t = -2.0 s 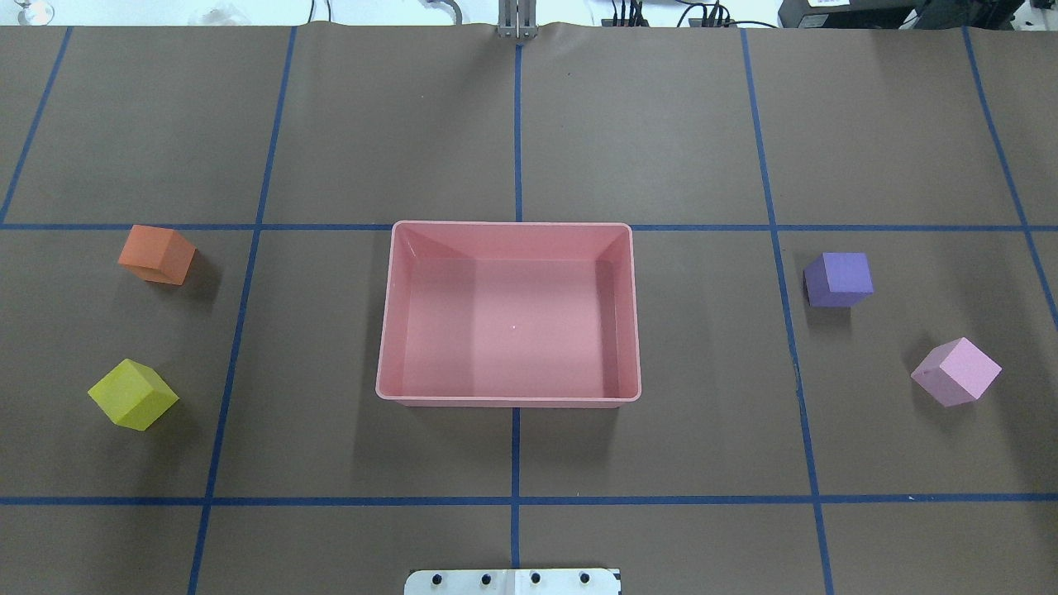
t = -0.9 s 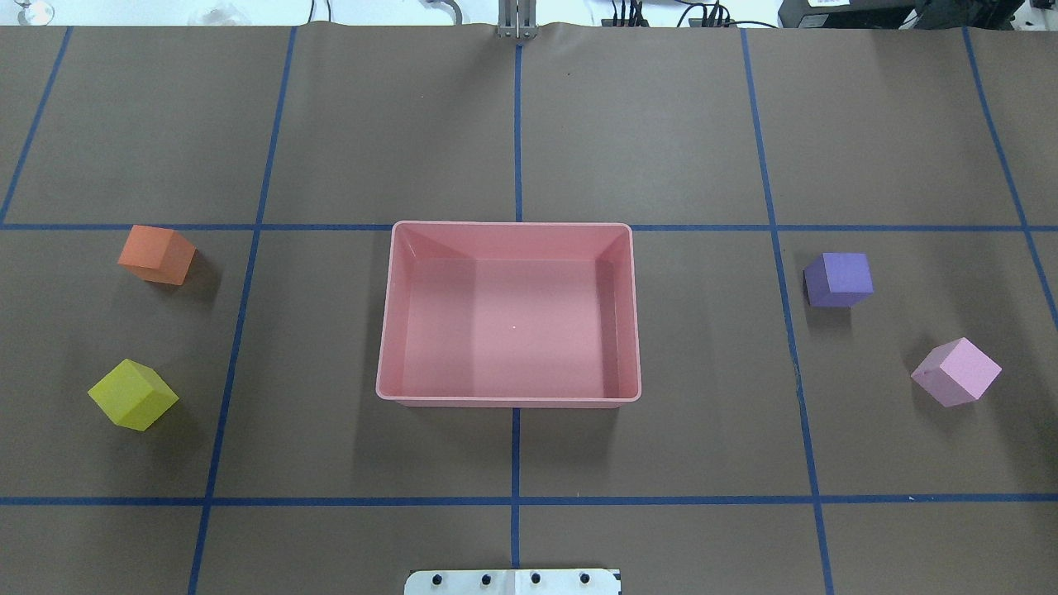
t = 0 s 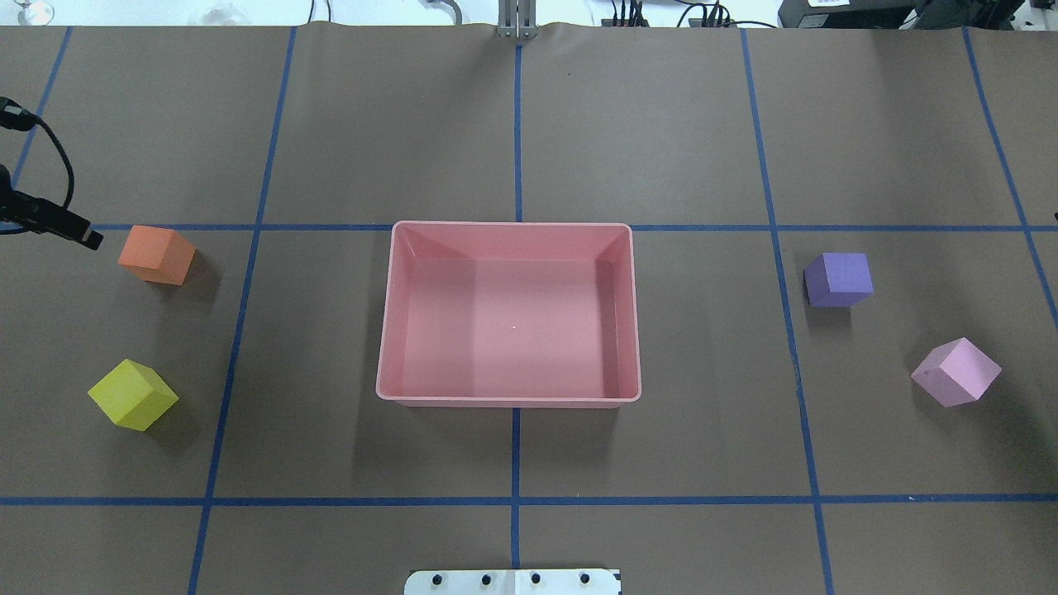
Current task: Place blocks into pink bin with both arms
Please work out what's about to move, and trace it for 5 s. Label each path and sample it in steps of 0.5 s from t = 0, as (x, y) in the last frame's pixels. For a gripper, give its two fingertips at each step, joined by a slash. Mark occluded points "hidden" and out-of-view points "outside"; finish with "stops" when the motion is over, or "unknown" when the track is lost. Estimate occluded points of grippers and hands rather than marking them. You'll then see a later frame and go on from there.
orange block: (157, 255) (157, 255) (159, 254) (179, 245) (280, 241) (356, 262) (406, 295) (456, 329) (471, 339) stops
robot's left gripper: (52, 230)/(102, 246) (116, 241)/(170, 252) (127, 255)/(179, 265) (158, 252)/(190, 259) (245, 232)/(280, 234) (403, 290)/(441, 287) (370, 293)/(434, 289) (223, 303)/(282, 316) (116, 319)/(165, 353) (94, 345)/(138, 383) (112, 366)/(156, 403)

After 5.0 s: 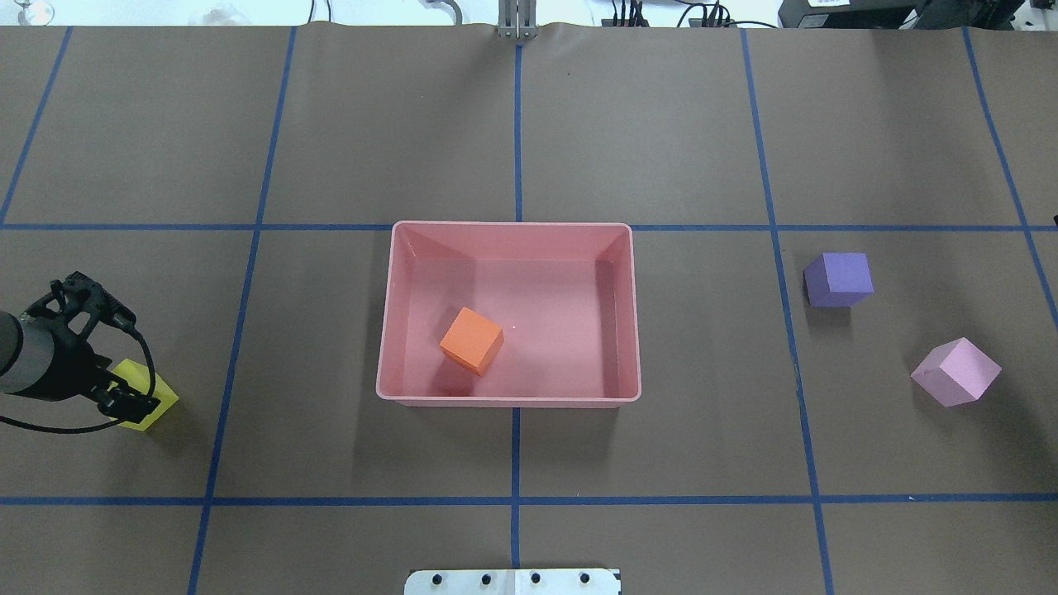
yellow block: (137, 395) (154, 388) (183, 378) (319, 337) (426, 308) (424, 320) (422, 331) stops
purple block: (838, 279) (838, 279) (838, 279) (838, 279) (838, 279) (838, 279) (838, 279) (838, 279) (833, 280) (812, 275) (784, 265)
robot's left gripper: (112, 366)/(156, 404) (132, 375)/(172, 410) (181, 364)/(211, 388) (308, 304)/(350, 317) (416, 294)/(470, 300) (346, 266)/(412, 279) (197, 239)/(253, 264) (169, 234)/(223, 260) stops
robot's right gripper: outside outside outside outside (1054, 222)/outside (1006, 221)/outside (911, 244)/(970, 245) (839, 265)/(898, 267) (804, 276)/(863, 275) (800, 286)/(858, 284) (764, 269)/(802, 270)

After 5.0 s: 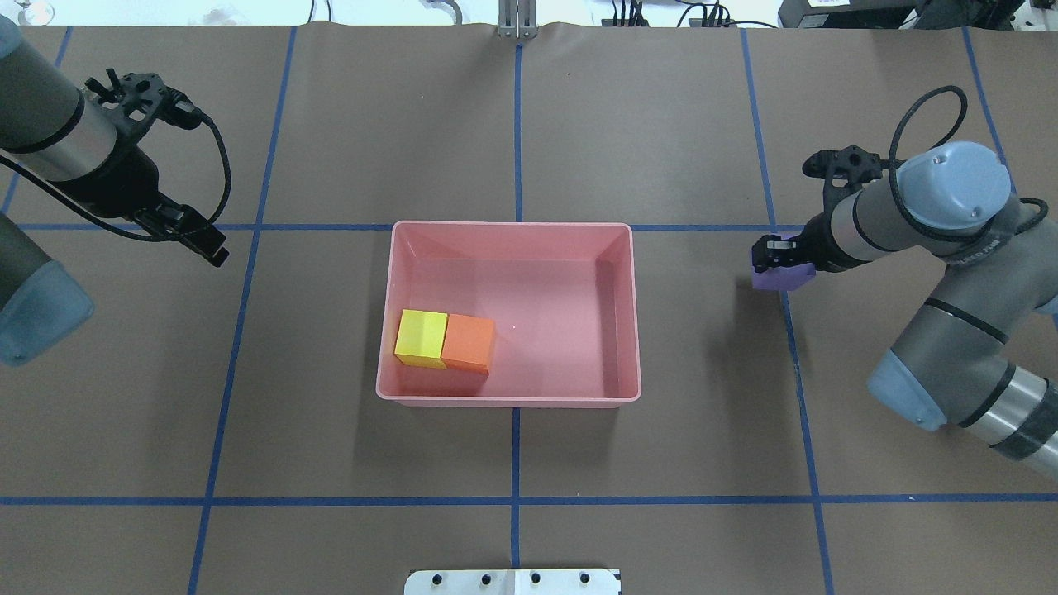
purple block: (784, 264) (689, 259) (604, 293) (567, 307) stops
robot's right gripper: (763, 268)/(801, 270) (646, 221)/(685, 236) (560, 224)/(618, 254) (631, 248)/(696, 270) (764, 275)/(834, 276) (876, 310)/(941, 289) (934, 353)/(985, 323) (958, 378)/(1002, 343) (953, 382)/(996, 346) (947, 384)/(988, 348) (945, 386)/(986, 351)

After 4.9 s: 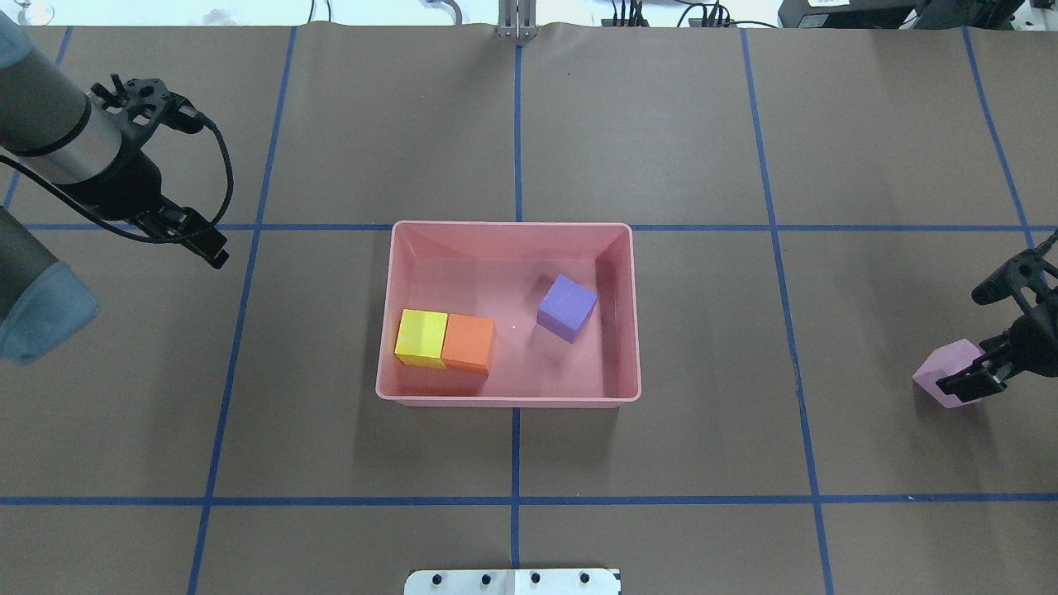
light pink block: (955, 374) (955, 374) (950, 371) (884, 340) (706, 237) (599, 255) (497, 280) (446, 293) stops
robot's left gripper: (170, 238)/(224, 264) (170, 239)/(224, 264) (170, 239)/(224, 265) (170, 239)/(224, 265) (170, 241)/(225, 266) (171, 242)/(225, 267) (171, 241)/(225, 266) (164, 236)/(219, 261) (86, 201)/(142, 227) outside outside
robot's right gripper: (944, 386)/(985, 350) (945, 388)/(986, 353) (938, 386)/(977, 353) (868, 347)/(895, 332) (688, 228)/(722, 241) (542, 210)/(587, 238) (591, 241)/(661, 270) (731, 237)/(806, 239) (971, 199)/(1040, 181) outside outside

